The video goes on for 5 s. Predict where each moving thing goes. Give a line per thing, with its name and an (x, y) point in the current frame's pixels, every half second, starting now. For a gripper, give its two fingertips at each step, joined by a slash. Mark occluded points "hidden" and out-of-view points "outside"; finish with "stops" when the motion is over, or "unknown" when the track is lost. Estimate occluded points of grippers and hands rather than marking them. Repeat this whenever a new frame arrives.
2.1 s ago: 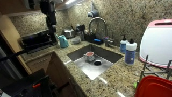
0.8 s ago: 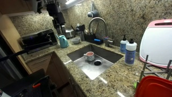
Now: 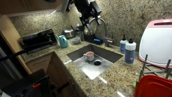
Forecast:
gripper: (100, 25)/(91, 30) (107, 23)/(98, 29) (107, 23)/(98, 28) (106, 30)/(97, 35) (109, 36)/(99, 39) (116, 41)/(106, 43) (121, 49)/(111, 50) (122, 49)/(112, 50) (126, 48)/(116, 49) (131, 50)/(121, 50) (133, 49)/(123, 50)

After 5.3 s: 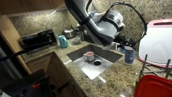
gripper: (135, 49)/(124, 49) (134, 51)/(124, 50) (135, 51)/(124, 50) (138, 44)/(126, 45) (137, 45)/(126, 46) (137, 45)/(125, 46) (135, 54)/(124, 53) (133, 58)/(122, 57) (133, 54)/(123, 53) (134, 52)/(123, 52) (135, 51)/(124, 51)

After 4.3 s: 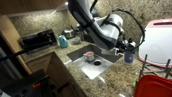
white dish soap bottle with blue label: (130, 53) (130, 53) (130, 52) (130, 52) (127, 51) (124, 51) (123, 51) (123, 52) (124, 55) (125, 58) (126, 59)
gripper: (133, 53)/(123, 52) (135, 51)/(124, 51) (134, 52)/(126, 51) (134, 51)/(127, 51) (131, 50)/(124, 51) (126, 49)/(120, 50) (125, 50)/(120, 51) (124, 50)/(119, 52) (124, 51)/(118, 54) (127, 53)/(121, 57) (128, 55)/(122, 58)

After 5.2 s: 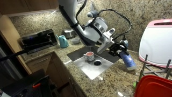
white dish soap bottle with blue label: (127, 59) (121, 55) (117, 54) (123, 55) (125, 56) (125, 57) (123, 56) (122, 56) (121, 56) (120, 57) (119, 58)
gripper: (128, 54)/(122, 58) (123, 51)/(117, 54) (119, 50)/(113, 53) (124, 52)/(118, 53) (128, 53)/(121, 55) (127, 53)/(121, 55) (127, 53)/(120, 54) (124, 52)/(118, 54) (122, 52)/(116, 55) (120, 52)/(115, 56) (120, 53)/(115, 57)

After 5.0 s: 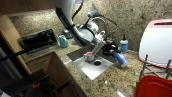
white dish soap bottle with blue label: (119, 58) (119, 58) (118, 60) (119, 61) (120, 63) (121, 64) (120, 64) (115, 63) (112, 62) (113, 62) (115, 62)
gripper: (120, 53)/(115, 57) (119, 53)/(114, 58) (119, 54)/(114, 59) (119, 56)/(114, 61) (120, 58)/(115, 64) (121, 58)/(115, 64) (121, 58)/(115, 64) (116, 59)/(111, 64) (112, 57)/(107, 62) (113, 58)/(109, 64) (116, 57)/(112, 63)

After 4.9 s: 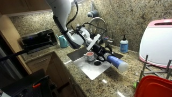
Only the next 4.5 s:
white dish soap bottle with blue label: (115, 61) (116, 62) (117, 63) (117, 63) (116, 63) (115, 62) (114, 62) (113, 61) (113, 62) (114, 66)
gripper: (115, 57)/(111, 63) (118, 57)/(113, 63) (118, 58)/(114, 65) (118, 58)/(114, 65) (117, 59)/(112, 66) (115, 58)/(111, 64) (114, 56)/(110, 63) (113, 57)/(109, 64) (113, 58)/(109, 64) (114, 61)/(110, 68)

